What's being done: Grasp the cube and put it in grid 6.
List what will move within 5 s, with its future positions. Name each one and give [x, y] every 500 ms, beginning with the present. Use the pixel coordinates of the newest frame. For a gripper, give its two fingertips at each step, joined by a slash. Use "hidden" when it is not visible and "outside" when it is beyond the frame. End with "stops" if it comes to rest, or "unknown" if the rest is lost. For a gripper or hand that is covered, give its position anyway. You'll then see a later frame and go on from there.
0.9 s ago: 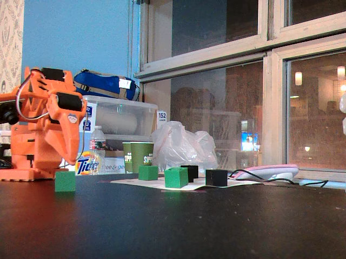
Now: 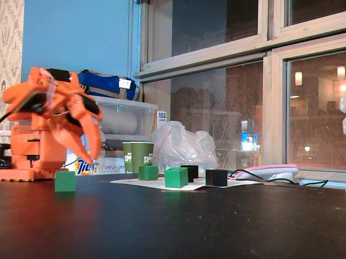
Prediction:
orange robot gripper: [91, 164]/[95, 159] [81, 164]/[84, 160] [72, 163]/[74, 162] [61, 156]/[63, 155] [57, 117]/[58, 116] [50, 126]/[49, 126] [56, 137]/[57, 138] [60, 147]/[61, 147] [54, 157]/[54, 157] [52, 166]/[52, 167] [60, 166]/[62, 167]

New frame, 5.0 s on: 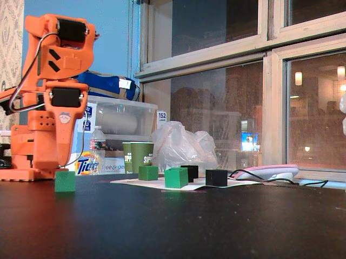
green cube: [65, 181] [65, 181] [63, 181] [84, 162] [115, 158] [146, 163] [146, 166] [150, 175] stops
orange robot gripper: [60, 166]/[62, 167] [61, 167]/[65, 167] [62, 183]/[65, 186] [81, 164]/[86, 166] [110, 159]/[121, 162] [139, 163]/[156, 166] [139, 161]/[160, 162] [130, 148]/[158, 143] [86, 138]/[89, 136] [78, 159]/[81, 158] [79, 172]/[82, 170]

